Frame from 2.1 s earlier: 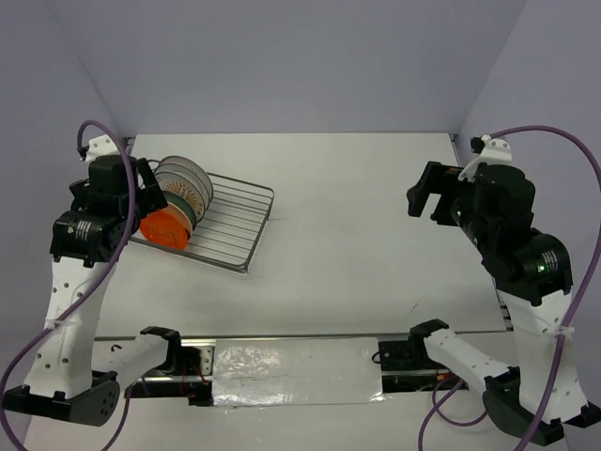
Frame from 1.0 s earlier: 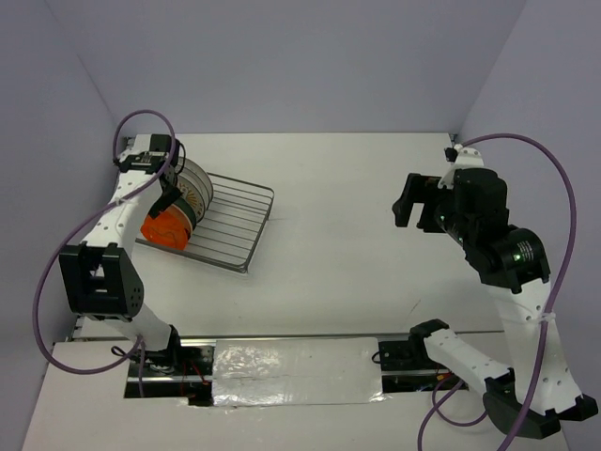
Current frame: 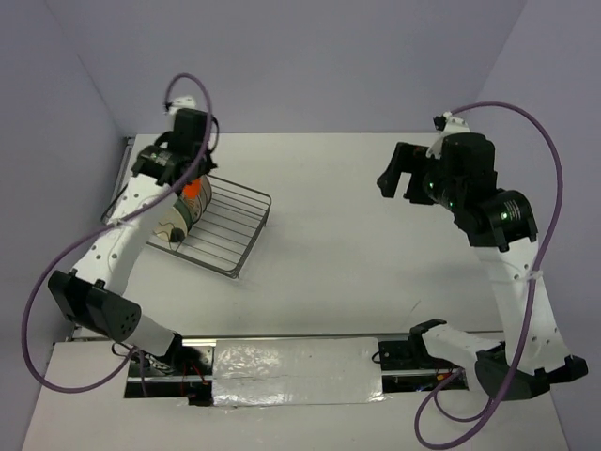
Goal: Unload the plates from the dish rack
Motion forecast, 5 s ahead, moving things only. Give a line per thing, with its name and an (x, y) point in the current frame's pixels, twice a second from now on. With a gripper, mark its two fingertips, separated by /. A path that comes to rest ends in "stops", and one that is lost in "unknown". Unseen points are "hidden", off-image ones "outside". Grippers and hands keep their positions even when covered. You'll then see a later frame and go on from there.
orange plate: (187, 178) hidden hidden (384, 191) (388, 186) stops
cream plate with black patch: (164, 220) (164, 220) (164, 220) (164, 220) (164, 220) (164, 220) (160, 218) hidden (315, 184) (330, 202) (395, 181)
robot's left gripper: (199, 163)/(200, 162) (310, 236)/(311, 238) (328, 239)/(328, 240) (257, 182)/(285, 201) (155, 190)/(187, 178) (148, 212)/(168, 195) (166, 211)/(167, 210) (202, 153)/(204, 153) (317, 223)/(318, 224) (325, 217)/(326, 221) (232, 170)/(264, 184)
robot's right gripper: (380, 179)/(416, 184) (354, 166)/(378, 182) (336, 218)/(337, 218) (392, 193)/(393, 195) (405, 187)/(423, 208) (368, 193)/(395, 210) (364, 194)/(393, 208) (360, 136)/(390, 151) (333, 167)/(360, 179) (341, 201)/(342, 201) (409, 185)/(411, 186)

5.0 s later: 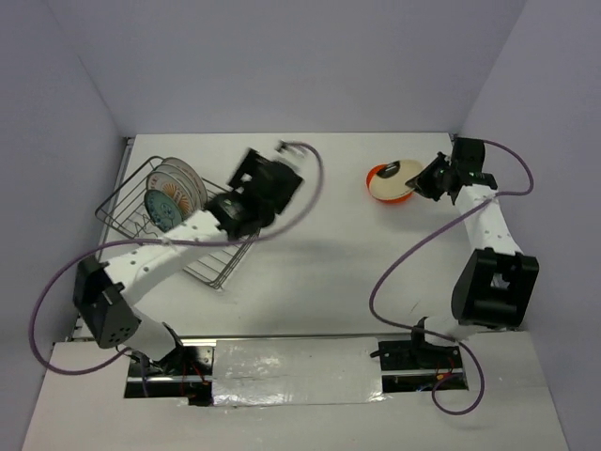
teal patterned plate: (165, 213) (165, 213) (165, 213) (165, 213) (165, 213) (165, 212) (163, 207) hidden (303, 185) (321, 189) (388, 177)
robot's left gripper: (247, 175)/(276, 192) (147, 174)/(182, 162) (163, 197)/(196, 185) (156, 199)/(174, 186) (166, 202)/(170, 198) (165, 201)/(174, 193) (171, 202)/(172, 201) (187, 144)/(189, 143) (301, 206)/(302, 208) (314, 211)/(315, 220) (231, 153)/(264, 166)
robot's right gripper: (407, 184)/(409, 186) (401, 186)/(411, 196) (411, 167)/(431, 182) (371, 167)/(397, 176) (367, 168)/(394, 176) (367, 161)/(395, 168) (367, 161)/(394, 168) (360, 124)/(392, 136) (338, 140)/(362, 156) (334, 188)/(334, 188) (415, 178)/(416, 179)

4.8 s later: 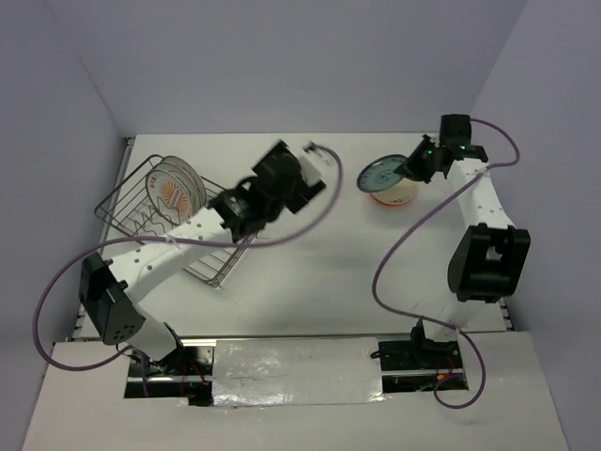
teal patterned plate: (384, 174) (395, 184) stops
white plate with orange sunburst: (170, 197) (170, 197) (170, 197) (170, 197) (170, 191) hidden (312, 196) (331, 199) (330, 222) (329, 233) (327, 239)
robot's left gripper: (275, 163)/(300, 188) (194, 170)/(229, 174) (164, 188)/(194, 175) (168, 185)/(180, 175) (175, 181)/(175, 181) (180, 130)/(180, 130) (308, 223)/(308, 223) (326, 220)/(325, 229) (203, 161)/(238, 171) (161, 183)/(191, 168) (169, 178)/(186, 164)
robot's right gripper: (395, 172)/(397, 173) (405, 177)/(419, 189) (399, 192)/(422, 204) (376, 171)/(405, 177) (380, 163)/(410, 167) (377, 144)/(411, 151) (359, 124)/(381, 143) (350, 190)/(350, 190) (350, 213)/(350, 214) (345, 223)/(368, 233) (369, 200)/(401, 212)

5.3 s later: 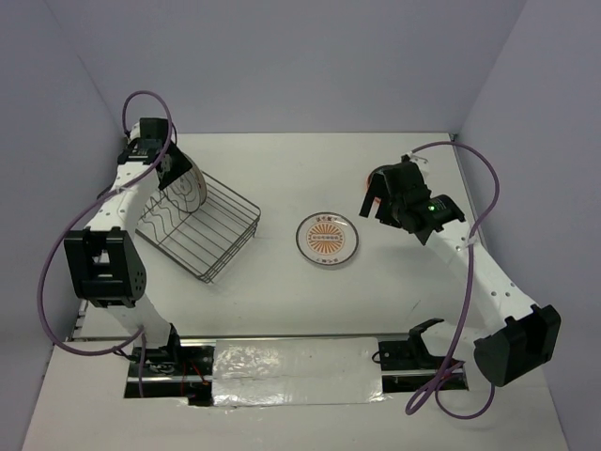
white plate with dark rim and line motif: (178, 184) (180, 183) (180, 183) (179, 181) hidden (327, 201) (330, 203) (338, 213) (333, 228) (322, 237) (321, 238)
robot's left gripper: (171, 181)/(187, 169) (170, 178)/(187, 164) (176, 173)/(189, 163) (185, 172)/(185, 172) (175, 117)/(175, 117) (321, 217)/(321, 217) (323, 230)/(323, 230) (283, 192)/(297, 222) (166, 142)/(204, 139) (164, 176)/(192, 159) (182, 158)/(199, 144)
robot's right gripper: (366, 209)/(399, 219) (367, 214)/(401, 223) (367, 216)/(400, 224) (367, 218)/(400, 225) (362, 203)/(396, 211) (373, 135)/(399, 153) (358, 196)/(366, 202) (366, 205)/(366, 205) (356, 216)/(363, 220) (354, 237)/(383, 244) (364, 218)/(397, 225)

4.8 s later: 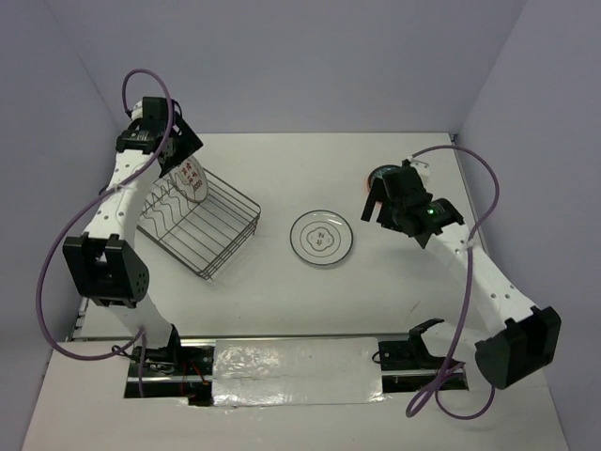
white plate with red characters: (187, 174) (186, 168) (185, 154) (246, 173) (318, 206) (323, 211) (327, 220) (318, 232) stops
robot's left gripper: (171, 167)/(195, 148) (192, 160)/(197, 156) (193, 155)/(193, 155) (248, 113)/(248, 113) (307, 238)/(307, 238) (314, 225)/(312, 245) (238, 200)/(263, 228) (165, 195)/(202, 195) (153, 196)/(189, 188) (129, 196)/(167, 182) (125, 214)/(163, 201)
robot's right gripper: (369, 214)/(401, 223) (363, 224)/(396, 229) (364, 216)/(398, 221) (372, 163)/(404, 177) (356, 178)/(378, 195) (348, 207)/(348, 207) (353, 217)/(353, 217) (327, 235)/(346, 240) (363, 207)/(396, 216) (435, 181)/(479, 190) (451, 201)/(496, 210)

